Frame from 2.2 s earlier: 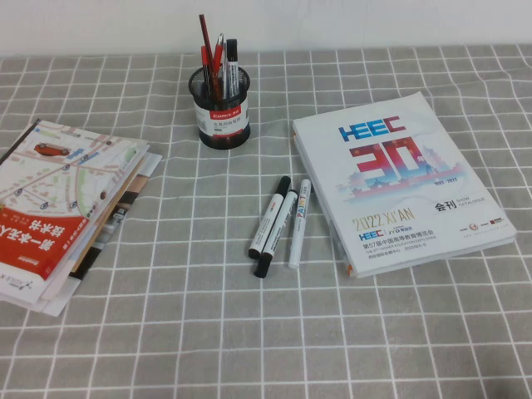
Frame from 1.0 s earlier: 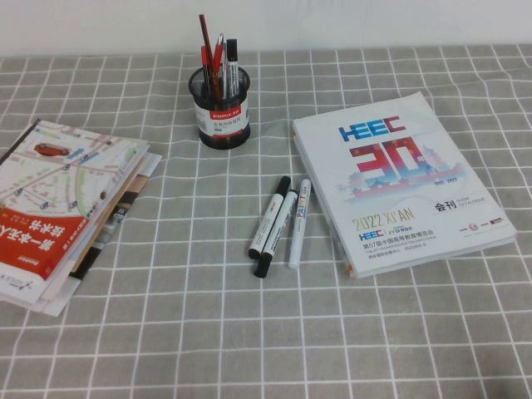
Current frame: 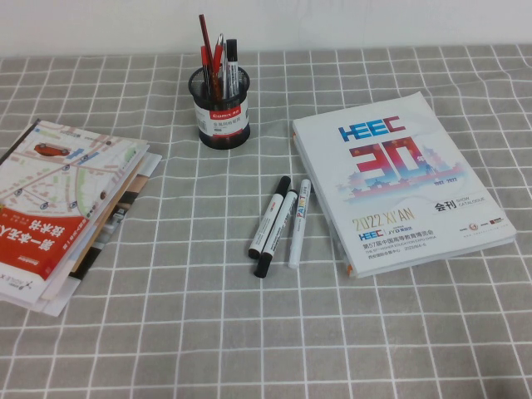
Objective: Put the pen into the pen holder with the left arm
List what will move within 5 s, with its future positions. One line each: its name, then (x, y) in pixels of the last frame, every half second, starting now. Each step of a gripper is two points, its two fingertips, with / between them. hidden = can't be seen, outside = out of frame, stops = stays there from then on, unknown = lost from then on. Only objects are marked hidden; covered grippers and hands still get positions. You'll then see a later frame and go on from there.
white marker with black cap and black end: (269, 217) (269, 217) (269, 217) (269, 217) (269, 217) (269, 217) (269, 217) (269, 217) (267, 218) (264, 218) (256, 176)
robot's left gripper: outside outside outside (31, 291)/(31, 291) (128, 264)/(128, 264) (241, 228)/(241, 228) (265, 220)/(265, 220) (262, 216)/(279, 223) (255, 212)/(272, 220) (256, 220)/(269, 227) (251, 218)/(259, 222)

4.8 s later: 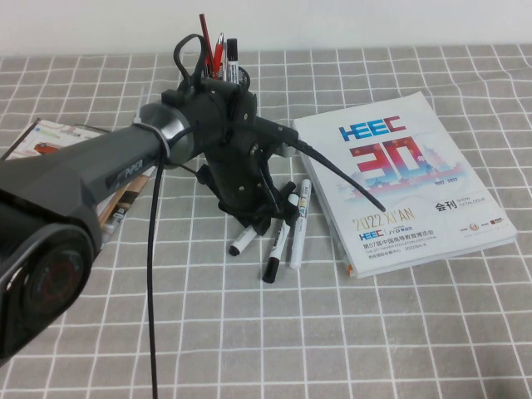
white marker with black cap and black end: (263, 219) (247, 111) (202, 18) (197, 19) (213, 39) (216, 57) (217, 74) (215, 78) (213, 83) stops
robot's left gripper: (255, 226)/(262, 230) (248, 146)/(256, 150) (199, 34)/(209, 35) (200, 21)/(208, 23) (213, 52)/(220, 53) (215, 64)/(222, 65) (209, 69)/(224, 71) (193, 19)/(197, 20) (136, 107)/(136, 107) (103, 221)/(103, 221) (14, 270)/(15, 270)

